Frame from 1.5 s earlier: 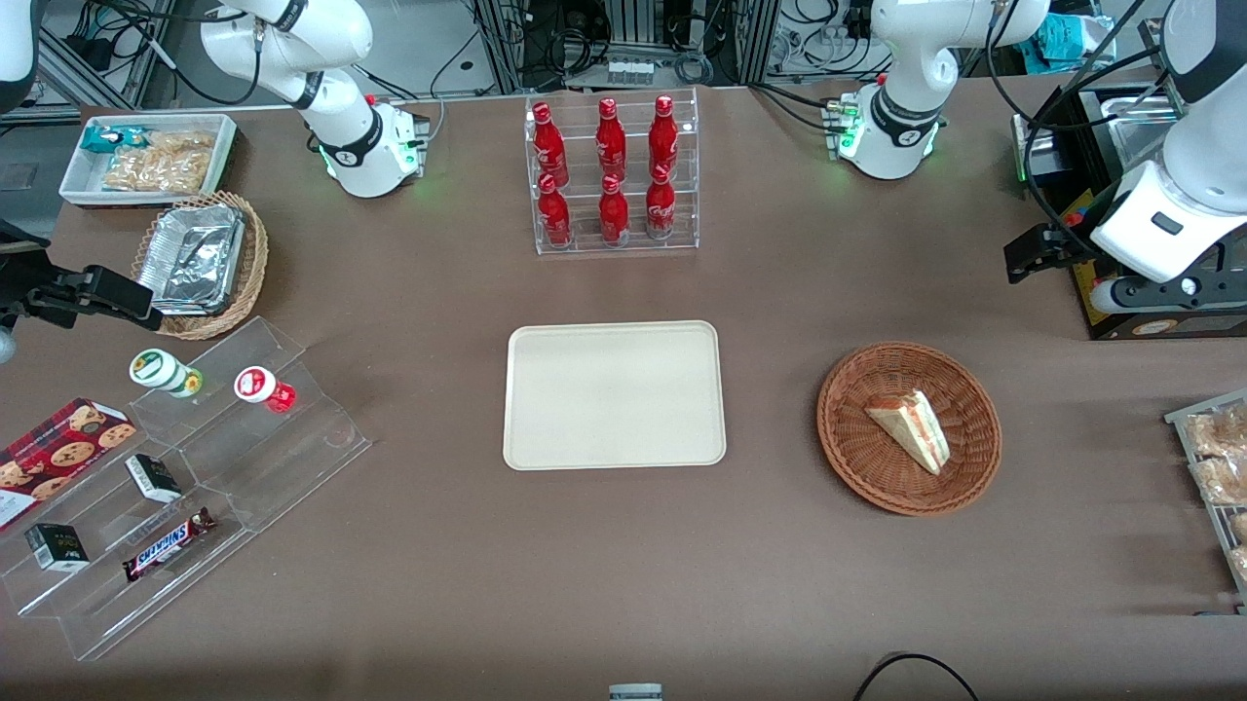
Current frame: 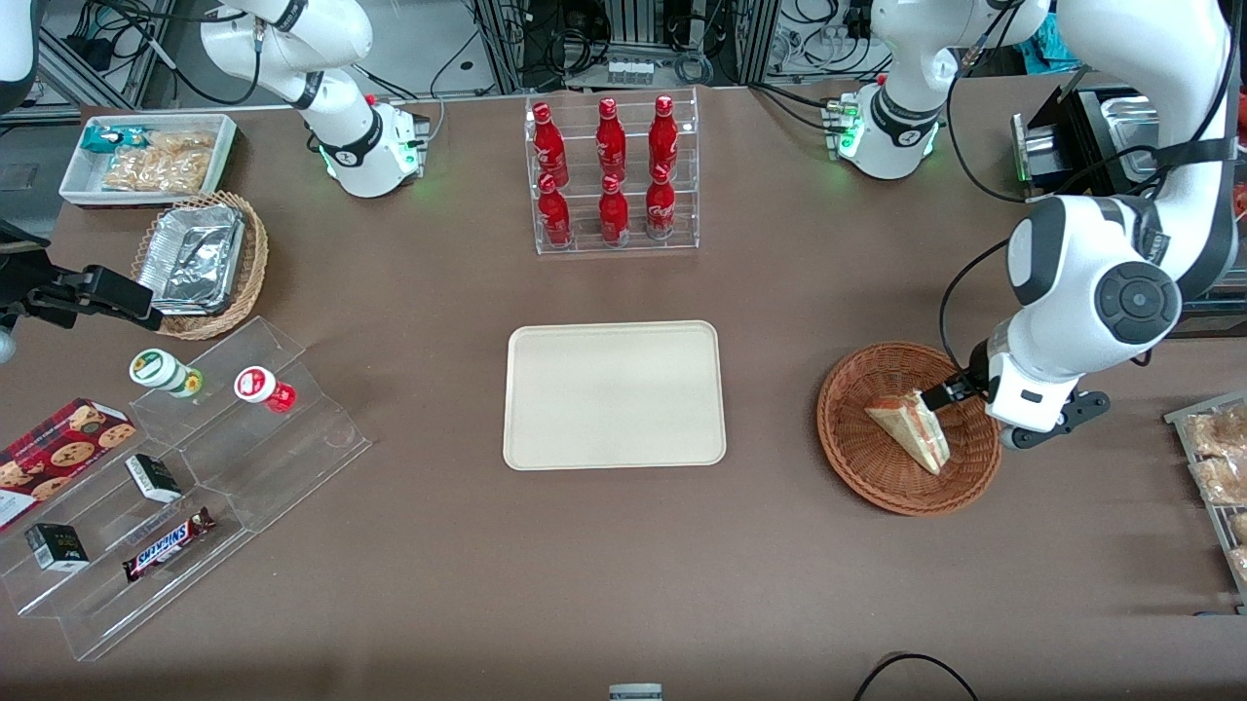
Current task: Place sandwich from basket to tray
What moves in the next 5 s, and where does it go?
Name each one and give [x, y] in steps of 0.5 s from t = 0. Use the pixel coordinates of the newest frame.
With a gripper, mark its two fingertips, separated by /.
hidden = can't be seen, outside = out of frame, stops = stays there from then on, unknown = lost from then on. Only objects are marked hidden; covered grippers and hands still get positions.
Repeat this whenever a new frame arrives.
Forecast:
triangular sandwich: [910, 428] [910, 428] [910, 428] [912, 425] [910, 422] [849, 409] [748, 413] [666, 391] [619, 379] stops
gripper: [932, 401]/[984, 375] [917, 415]/[956, 377] [900, 429]/[930, 389] [897, 427]/[916, 398] [910, 407]/[916, 399] [851, 387]/[859, 384] [748, 378]/[756, 377] [659, 361]/[667, 360] [618, 347]/[626, 347] [613, 350]/[620, 349] [611, 363]/[624, 361]

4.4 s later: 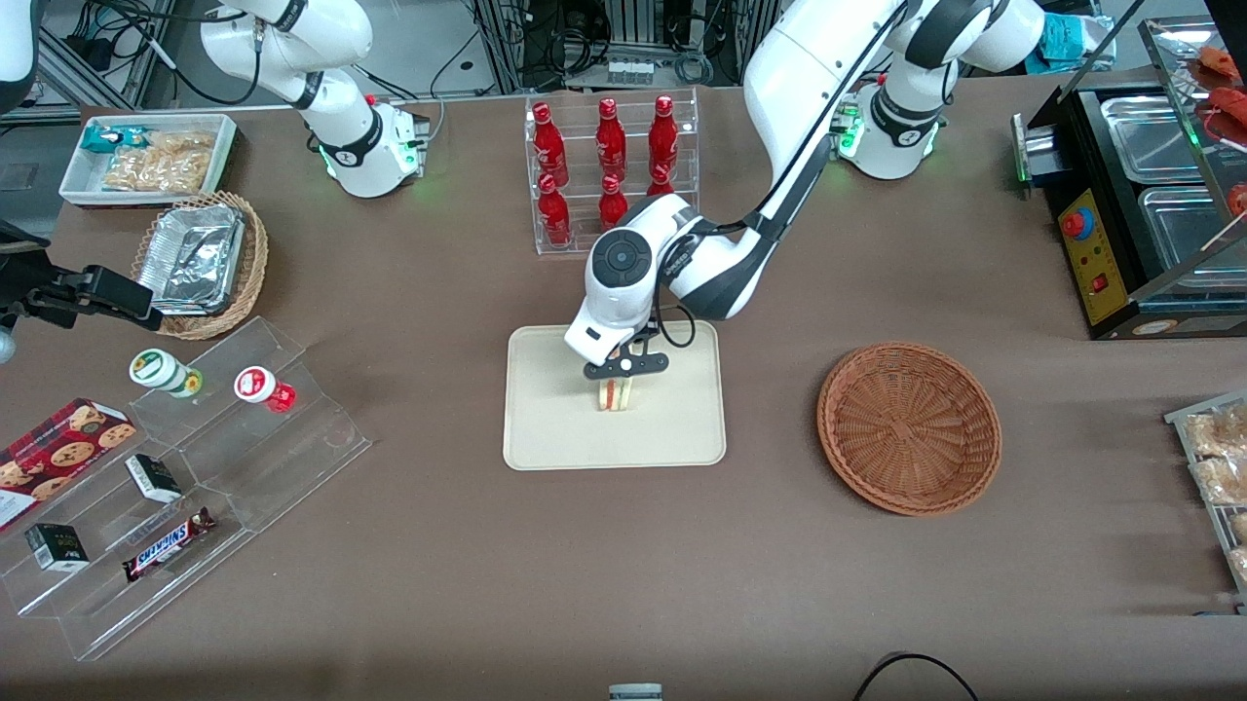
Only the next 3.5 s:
gripper: [613, 348]/[621, 347] [613, 362]/[623, 361] [600, 361]/[646, 352] [671, 353]/[728, 333] [765, 365]/[823, 345] [853, 333]/[914, 318] [949, 292]/[1015, 283] [1015, 270]/[1092, 264]

